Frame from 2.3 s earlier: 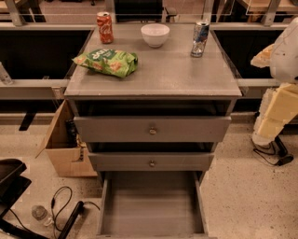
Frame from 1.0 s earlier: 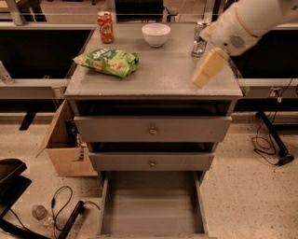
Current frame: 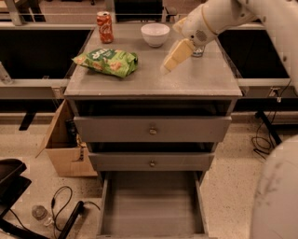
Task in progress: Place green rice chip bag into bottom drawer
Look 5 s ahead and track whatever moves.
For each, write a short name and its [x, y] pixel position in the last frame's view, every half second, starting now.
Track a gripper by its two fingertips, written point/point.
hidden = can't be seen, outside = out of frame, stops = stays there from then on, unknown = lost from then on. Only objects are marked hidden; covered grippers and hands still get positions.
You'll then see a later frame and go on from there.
green rice chip bag: [108, 63] [108, 63] [108, 63] [101, 63] [96, 63] [96, 63] [104, 62] [123, 60] [155, 47] [186, 30] [199, 59]
robot gripper with yellow fingers: [163, 72]/[174, 27] [138, 77]/[147, 39] [114, 80]/[123, 48] [103, 82]/[112, 52] [100, 82]/[108, 53] [100, 79]/[107, 56] [108, 74]/[113, 60] [128, 69]/[130, 60] [160, 57]/[162, 47] [190, 42]/[193, 32] [204, 72]/[206, 60]

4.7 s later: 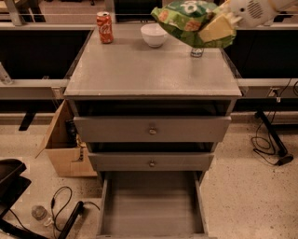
green rice chip bag: [195, 24] [201, 76] [197, 126] [187, 163] [176, 174] [165, 185] [156, 200] [154, 206] [156, 209] [157, 212] [156, 214]
robot gripper with yellow fingers: [199, 38]/[202, 27] [207, 89]/[209, 77] [203, 138]/[205, 127] [194, 173]/[195, 164] [182, 184]/[183, 175] [171, 194]/[171, 186] [162, 208]/[162, 201] [159, 214]/[160, 207] [159, 216]/[159, 209] [159, 218]/[159, 211] [158, 219]/[158, 212]

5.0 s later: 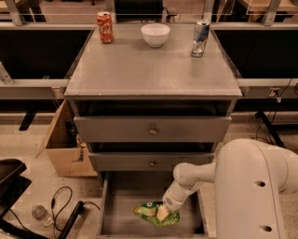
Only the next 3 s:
green rice chip bag: [156, 214] [151, 216] [140, 219] stops
robot gripper with yellow fingers: [158, 219]/[158, 212] [155, 222]/[156, 210] [150, 226]/[155, 206] [150, 231]/[156, 209] [151, 236]/[158, 213] [151, 237]/[160, 214] [152, 237]/[161, 213]

